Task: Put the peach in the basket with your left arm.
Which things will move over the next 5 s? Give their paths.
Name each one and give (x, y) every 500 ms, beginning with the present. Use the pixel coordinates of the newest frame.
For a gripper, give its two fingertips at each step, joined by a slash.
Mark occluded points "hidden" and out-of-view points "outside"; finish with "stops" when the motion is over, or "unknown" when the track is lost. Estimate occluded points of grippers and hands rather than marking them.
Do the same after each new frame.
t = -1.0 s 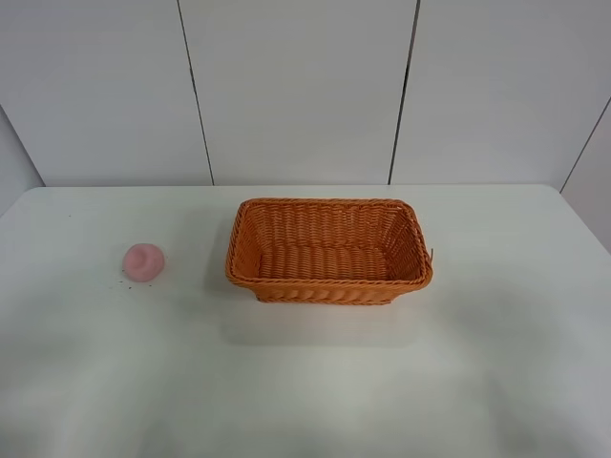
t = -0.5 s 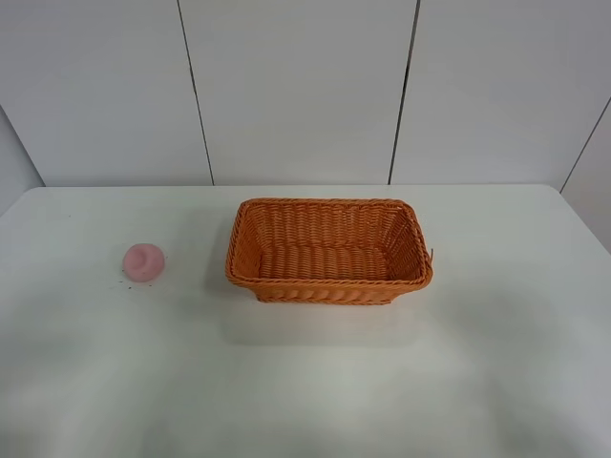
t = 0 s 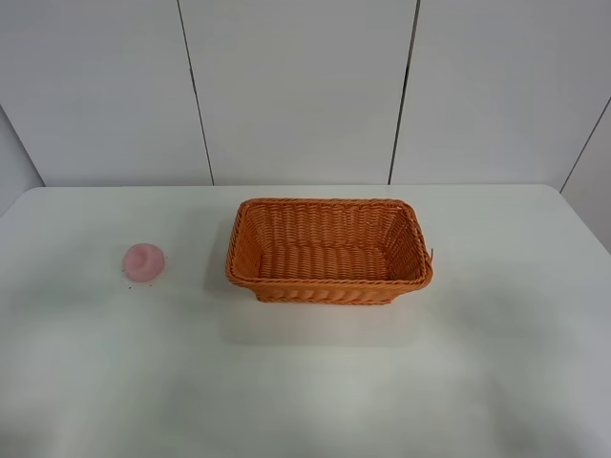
pink peach: (143, 262) (143, 262) (143, 262) (141, 255) (139, 248) (131, 207) (192, 187) (302, 217) (320, 247) (317, 257) (317, 259)
gripper: outside (7, 240)/(74, 246) (99, 226)/(147, 226) (110, 233)/(145, 237) (121, 240)/(143, 248) (117, 205)/(136, 215) (178, 186)/(195, 196) (292, 215)/(305, 226) (310, 243)/(324, 253) (298, 221)/(339, 234) (247, 175)/(293, 184)

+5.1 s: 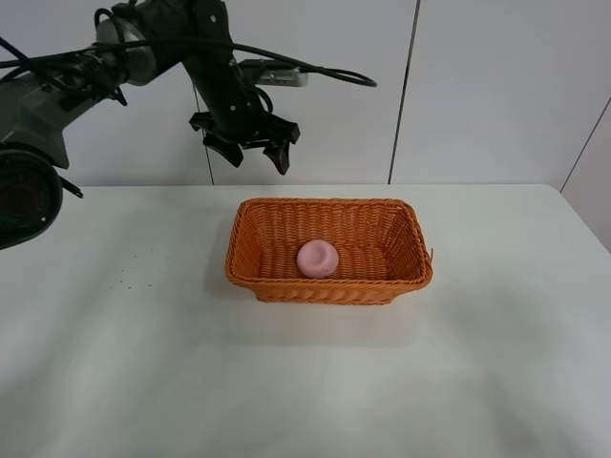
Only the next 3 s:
gripper: (237, 167)/(284, 175) (130, 159)/(177, 158) (99, 185)/(146, 183) (33, 209)/(86, 206) (0, 293)/(19, 289) outside outside

